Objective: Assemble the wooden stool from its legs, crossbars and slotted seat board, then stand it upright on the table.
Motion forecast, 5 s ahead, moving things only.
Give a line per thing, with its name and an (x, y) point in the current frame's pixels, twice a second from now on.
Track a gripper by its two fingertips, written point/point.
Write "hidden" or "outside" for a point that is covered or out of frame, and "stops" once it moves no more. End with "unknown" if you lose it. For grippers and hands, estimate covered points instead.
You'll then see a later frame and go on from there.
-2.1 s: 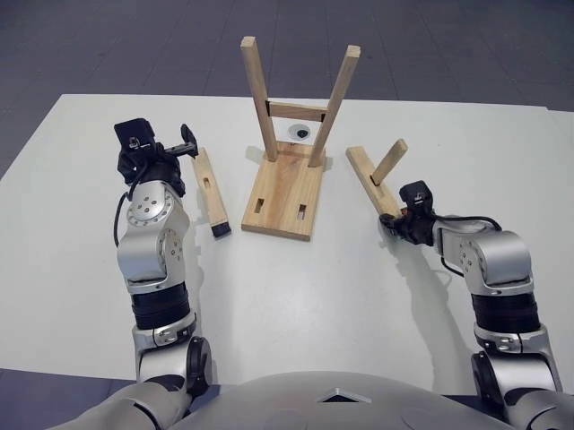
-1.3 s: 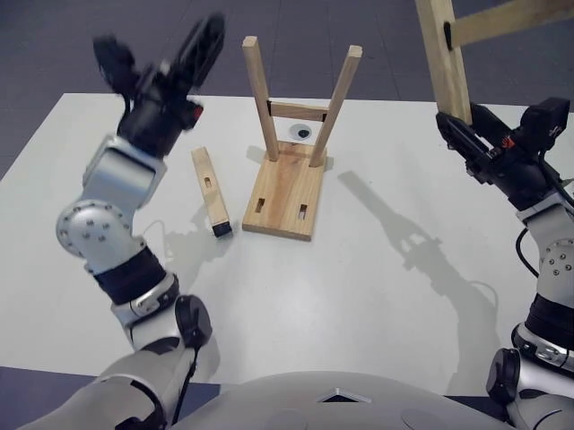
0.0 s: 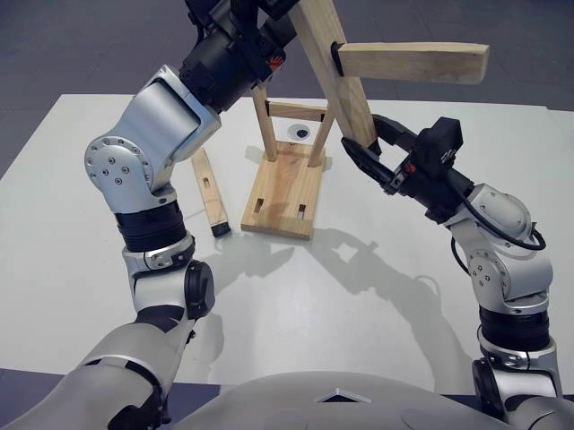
wooden leg with crossbar: (361, 57) (346, 67) (331, 76) (302, 77) (257, 91) (229, 140) (230, 150) (228, 147) (226, 147) (226, 149) (229, 152)
left gripper: (280, 0)/(313, 0) (284, 0)/(314, 2) (287, 0)/(314, 4) (261, 4)/(285, 5) (211, 32)/(232, 28) (192, 97)/(212, 95) (197, 109)/(216, 109) (194, 105)/(213, 105) (192, 105)/(210, 104) (192, 109)/(211, 108) (197, 111)/(216, 112)
right gripper: (343, 139)/(373, 116) (341, 143)/(371, 119) (340, 147)/(369, 123) (343, 168)/(370, 138) (342, 208)/(367, 168) (318, 236)/(341, 196) (301, 213)/(331, 181) (290, 202)/(326, 177) (291, 204)/(329, 183) (300, 204)/(339, 184) (301, 204)/(341, 186)

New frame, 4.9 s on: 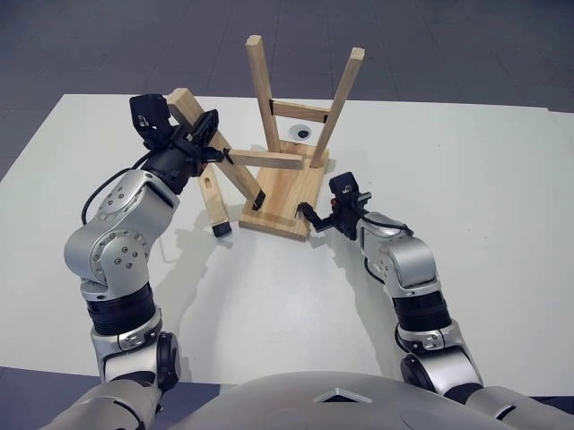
wooden leg with crossbar: (230, 152) (227, 153) (225, 154) (231, 157) (239, 157) (247, 157) stops
left gripper: (197, 111)/(216, 111) (196, 113)/(214, 114) (192, 114)/(211, 115) (196, 117)/(220, 118) (202, 119)/(232, 118) (207, 120)/(243, 119) (204, 142)/(238, 141) (198, 169)/(227, 168) (192, 197)/(217, 195) (198, 129)/(226, 128) (207, 37)/(240, 36)
right gripper: (300, 204)/(341, 185) (304, 204)/(343, 187) (304, 204)/(343, 187) (305, 203)/(345, 185) (308, 200)/(348, 182) (310, 197)/(350, 178) (327, 174)/(373, 160) (347, 146)/(401, 138) (368, 118)/(429, 116) outside outside

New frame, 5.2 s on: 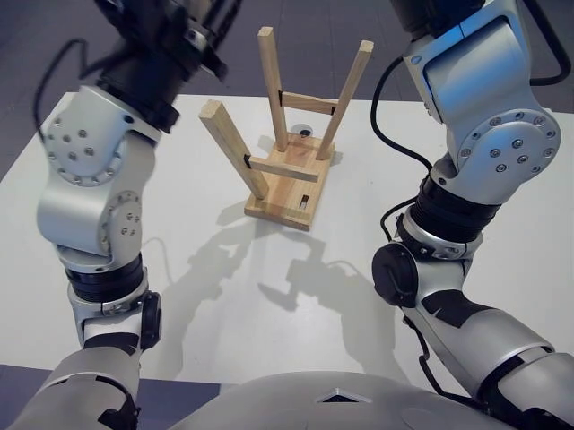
wooden leg with crossbar: (248, 156) (246, 157) (246, 157) (246, 157) (246, 157) (246, 157) (246, 157) (246, 157) (252, 160) (269, 164) (288, 168)
slotted wooden leg: hidden (264, 9) (276, 5) (286, 5) (297, 6) (311, 21) (341, 89) (370, 157) (372, 160) (379, 156) (387, 147)
left gripper: (211, 0)/(246, 0) (238, 9)/(277, 33) (254, 1)/(294, 26) (258, 4)/(299, 32) (259, 9)/(300, 41) (249, 24)/(292, 55) (195, 74)/(248, 89) (141, 125)/(204, 123) (143, 116)/(207, 113) (145, 111)/(210, 108) (149, 113)/(213, 111)
right gripper: outside outside outside outside outside outside outside (397, 119)/(416, 124) (397, 123)/(416, 126) (403, 119)/(422, 123) (410, 107)/(429, 113)

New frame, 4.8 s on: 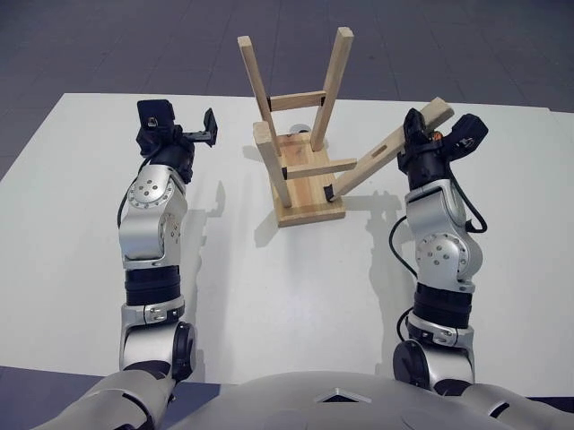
slotted wooden leg: (388, 148) (385, 146) (380, 148) (376, 148) (371, 146) (371, 148) (385, 158) (383, 152) (382, 147) (378, 144) (374, 146)
left gripper: (146, 111)/(211, 108) (153, 115)/(217, 114) (158, 96)/(227, 100) (179, 90)/(243, 106) (176, 80)/(241, 94) (182, 79)/(247, 93) (179, 74)/(246, 88) (180, 74)/(247, 87) (181, 74)/(247, 86) (184, 76)/(250, 88) (187, 77)/(253, 90)
right gripper: (413, 109)/(431, 115) (406, 105)/(426, 110) (392, 111)/(413, 113) (385, 112)/(407, 114) (377, 108)/(400, 107) (377, 113)/(401, 112) (404, 126)/(425, 125) (398, 119)/(419, 116) (393, 112)/(414, 107) (385, 109)/(407, 105) (379, 112)/(402, 108)

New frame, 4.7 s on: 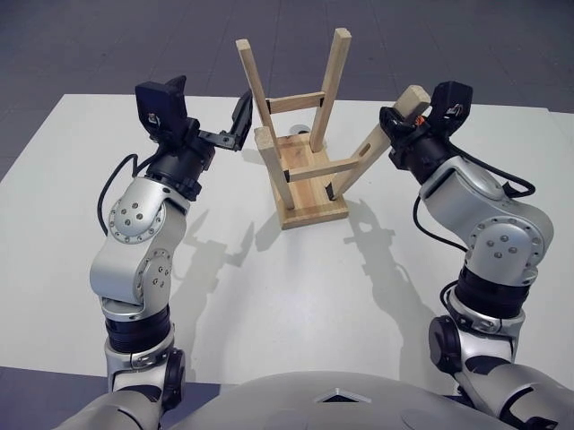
wooden stool seat with two legs and crossbar: (303, 143) (300, 146) (296, 149) (292, 151) (285, 152) (278, 153) (272, 151) (270, 147) (278, 141) (286, 134) (262, 125)
wooden leg with crossbar: (291, 169) (289, 171) (286, 173) (283, 175) (276, 174) (269, 174) (264, 174) (265, 172) (267, 161) (270, 151) (259, 140)
slotted wooden leg: (377, 143) (372, 147) (368, 151) (364, 155) (355, 152) (345, 149) (340, 146) (342, 143) (345, 140) (347, 138) (329, 134)
left gripper: (185, 76)/(251, 89) (189, 77)/(255, 91) (193, 79)/(258, 94) (197, 80)/(262, 97) (204, 85)/(266, 103) (210, 90)/(270, 108) (208, 92)/(268, 109) (205, 92)/(265, 110) (203, 69)/(265, 93) (200, 46)/(265, 76) (194, 25)/(259, 63)
right gripper: (382, 108)/(404, 104) (377, 114)/(400, 110) (372, 120)/(395, 116) (367, 126)/(390, 123) (356, 121)/(379, 118) (344, 116)/(367, 113) (336, 115)/(360, 110) (336, 114)/(360, 109) (341, 113)/(365, 108) (346, 111)/(369, 108) (323, 122)/(346, 115)

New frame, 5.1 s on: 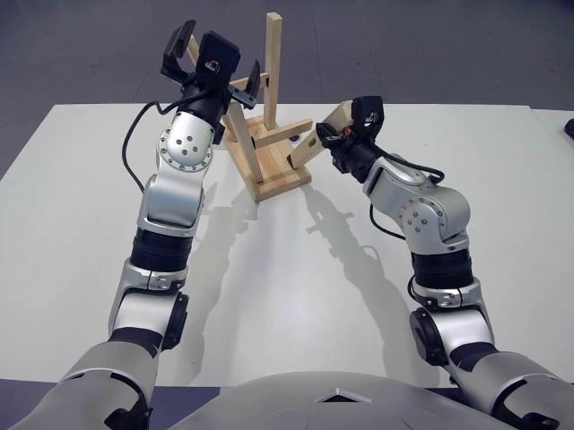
wooden stool seat with two legs and crossbar: (256, 123) (257, 125) (257, 133) (258, 141) (257, 145) (255, 144) (255, 144) (255, 145) (257, 145) (259, 143) (261, 142)
wooden leg with crossbar: (257, 138) (255, 142) (265, 151) (275, 160) (281, 166) (281, 166) (248, 169) (227, 171) (234, 170) (246, 169) (257, 168)
slotted wooden leg: (324, 133) (333, 133) (350, 137) (368, 140) (376, 144) (369, 147) (359, 153) (350, 146) (347, 140) (345, 141) (343, 142)
left gripper: (193, 21)/(257, 60) (103, 0)/(187, 0) (105, 35)/(183, 33) (107, 70)/(180, 67) (93, 95)/(162, 90) (58, 106)/(125, 99) (44, 116)/(110, 108) (43, 122)/(108, 110) (51, 113)/(117, 101) (67, 96)/(136, 88) (82, 79)/(154, 74)
right gripper: (317, 125)/(340, 117) (329, 122)/(351, 115) (348, 124)/(370, 117) (366, 127)/(390, 119) (374, 130)/(398, 122) (366, 134)/(390, 126) (357, 140)/(379, 131) (351, 130)/(373, 121) (348, 123)/(370, 114) (344, 125)/(365, 115) (340, 127)/(361, 116)

